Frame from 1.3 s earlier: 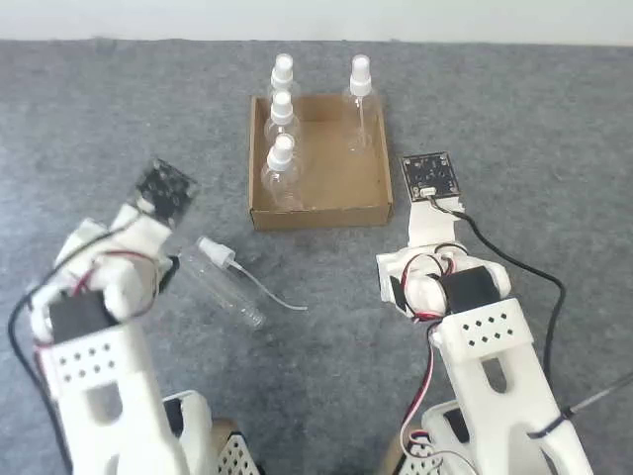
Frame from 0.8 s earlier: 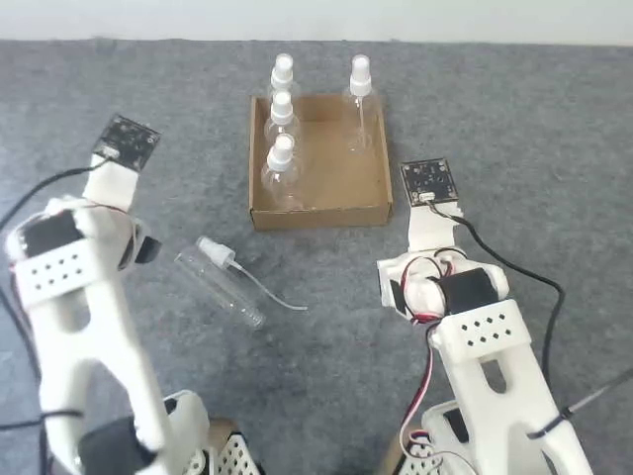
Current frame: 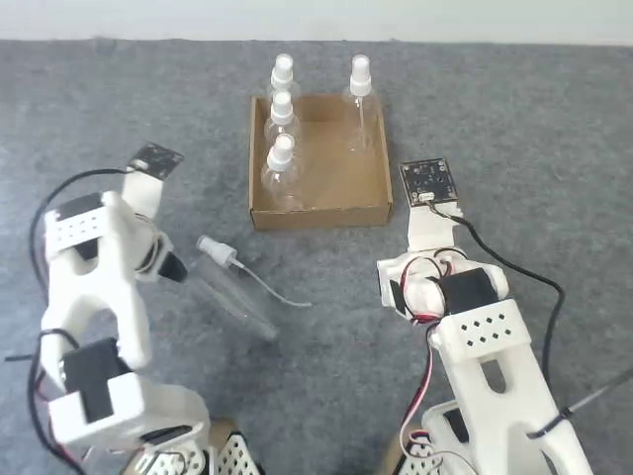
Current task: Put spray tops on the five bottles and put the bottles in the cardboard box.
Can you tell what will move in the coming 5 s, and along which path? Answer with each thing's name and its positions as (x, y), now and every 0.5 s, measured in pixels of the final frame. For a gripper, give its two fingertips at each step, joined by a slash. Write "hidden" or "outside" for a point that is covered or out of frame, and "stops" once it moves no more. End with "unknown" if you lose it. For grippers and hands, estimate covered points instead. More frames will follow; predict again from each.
clear plastic bottle: (235, 300) hidden hidden hidden (305, 287) (305, 287) (305, 287) (305, 287) (305, 287) (305, 287) (309, 292)
clear bottle with white sprayer: (283, 173) (283, 173) (283, 173) (283, 173) (283, 173) (283, 173) (283, 173) (283, 173) (283, 173) (283, 173) (269, 168)
left gripper: (166, 272)/(185, 277) (214, 289)/(236, 298) (262, 305)/(287, 318) (302, 315)/(330, 330) (277, 282)/(306, 292) (228, 253)/(259, 253) (207, 242)/(237, 235) (190, 238)/(217, 225) (179, 237)/(204, 220) stops
right gripper: (393, 286)/(419, 283) (402, 283)/(429, 281) (412, 280)/(439, 279) (419, 278)/(447, 278) (412, 277)/(440, 276) (394, 281)/(422, 278) (373, 284)/(404, 281) (338, 281)/(372, 279) (305, 280)/(344, 280) (281, 282)/(327, 284) (286, 286)/(332, 286)

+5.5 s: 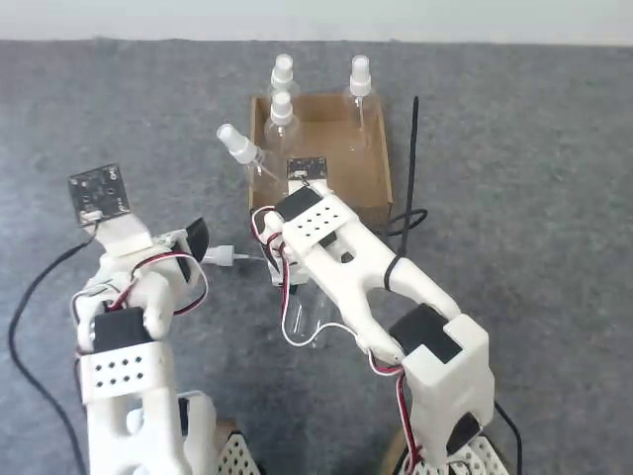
clear plastic bottle: (313, 297) (316, 301) (327, 298) (337, 297) (347, 296) (357, 295) (364, 296) (376, 305) stops
left gripper: (179, 237)/(204, 220) (179, 237)/(204, 220) (179, 237)/(203, 220) (172, 237)/(195, 219) (166, 237)/(188, 219) (158, 236)/(179, 217) (149, 237)/(168, 216) (149, 237)/(168, 216) (149, 237)/(168, 216) (149, 237)/(168, 216) (154, 239)/(174, 217)
right gripper: (291, 291)/(334, 289) (299, 298)/(335, 293) (311, 300)/(346, 291) (328, 310)/(357, 289) (345, 321)/(368, 287) (364, 330)/(378, 285) (367, 331)/(380, 283) (359, 330)/(371, 281) (355, 331)/(368, 282) (351, 333)/(367, 285) (350, 327)/(375, 286)

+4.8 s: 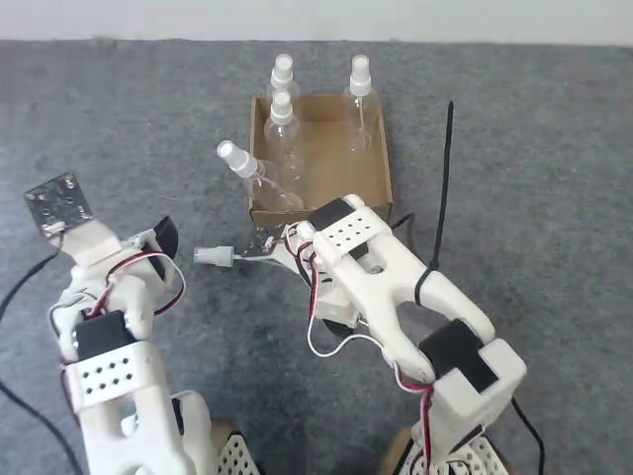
clear plastic bottle: (366, 308) (382, 304) (398, 299) (412, 296) (412, 297) (412, 297) (412, 298) (412, 298) (410, 299) (405, 302) (399, 303)
white spray top with tube: (235, 258) (235, 258) (235, 258) (236, 258) (236, 258) (237, 258) (236, 260) (231, 269) (221, 272) (207, 270) (200, 267)
left gripper: (149, 237)/(168, 216) (161, 244)/(183, 219) (173, 251)/(198, 221) (183, 257)/(210, 225) (187, 261)/(214, 230) (191, 265)/(218, 235) (196, 267)/(221, 240) (199, 261)/(219, 242) (193, 257)/(210, 242) (179, 254)/(195, 240) (172, 251)/(186, 237)
right gripper: (348, 335)/(367, 289) (353, 314)/(387, 281) (357, 293)/(407, 273) (361, 276)/(423, 267) (362, 277)/(424, 268) (362, 278)/(425, 269) (363, 279)/(425, 270) (363, 279)/(425, 270) (360, 281)/(422, 271) (355, 284)/(417, 271) (351, 287)/(410, 271)

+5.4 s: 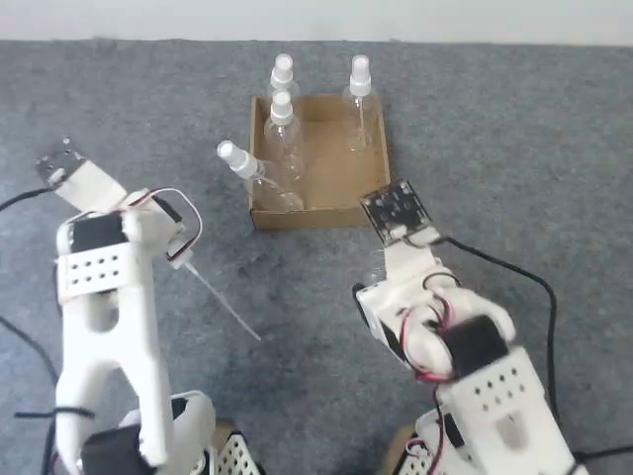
clear plastic bottle: (389, 302) (374, 305) (372, 306) (368, 306) (360, 306) (356, 301) (353, 299) (350, 303) (345, 308) stops
white spray top with tube: (191, 267) (187, 264) (190, 262) (192, 261) (191, 257) (200, 238) (222, 207) (247, 198) (272, 202) (292, 221) (311, 243)
left gripper: (163, 248)/(178, 235) (157, 241)/(173, 228) (156, 228)/(170, 215) (151, 223)/(164, 210) (147, 218)/(159, 205) (151, 195)/(169, 182) (172, 161)/(195, 150) (202, 148)/(226, 142) (232, 150)/(257, 147) (261, 171)/(285, 170) (290, 197)/(313, 198)
right gripper: (356, 287)/(405, 271) (342, 294)/(390, 271) (341, 299)/(386, 271) (337, 301)/(379, 270) (330, 303)/(367, 269) (328, 300)/(363, 265) (326, 299)/(360, 265) (323, 304)/(355, 269) (317, 311)/(347, 273) stops

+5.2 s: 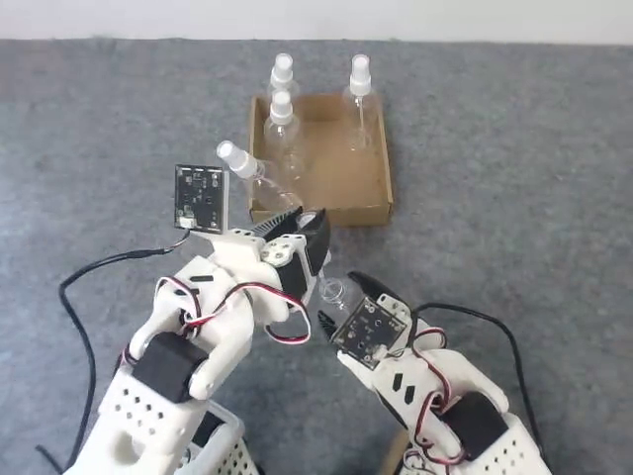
clear plastic bottle: (347, 308) (352, 303) (357, 298) (360, 295) (356, 296) (364, 291) (369, 288) (369, 288) (369, 276) (368, 245) (368, 214)
white spray top with tube: (318, 251) (332, 259) (345, 267) (348, 266) (344, 268) (354, 261) (360, 257) (360, 257) (362, 245) (367, 215) (372, 184)
left gripper: (302, 207)/(324, 209) (319, 220)/(341, 226) (336, 233)/(358, 242) (333, 258)/(381, 282) (327, 263)/(367, 307) (302, 260)/(347, 294) (259, 250)/(296, 269) (206, 235)/(226, 236) (191, 228)/(209, 228) stops
right gripper: (318, 311)/(348, 273) (325, 306)/(355, 268) (331, 302)/(362, 262) (335, 298)/(368, 259) (331, 300)/(363, 261) (338, 286)/(372, 254) (341, 278)/(378, 249) (341, 278)/(378, 249) (341, 265)/(380, 237) (339, 232)/(385, 206) (337, 199)/(390, 176)

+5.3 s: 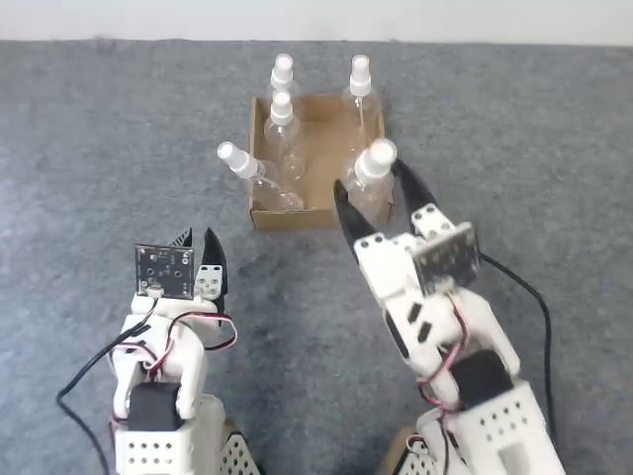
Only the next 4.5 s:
clear plastic bottle: (368, 196) (365, 169) (362, 154) (352, 156) (350, 158) (352, 158) (355, 158) (357, 158) stops
white spray top with tube: (375, 166) (369, 138) (365, 122) (354, 124) (352, 125) (355, 126) (358, 126) (361, 126) (363, 127) (366, 128)
clear bottle with white sprayer: (261, 178) (261, 178) (261, 178) (261, 178) (268, 181) (273, 178) (277, 175) stops
right gripper: (336, 179)/(394, 157) (337, 152)/(386, 135) (338, 142)/(382, 127) (331, 145)/(374, 132) (330, 145)/(372, 133) (331, 144)/(376, 133) (334, 144)/(381, 133) (336, 146)/(386, 133) (339, 149)/(392, 135) (341, 152)/(397, 137)

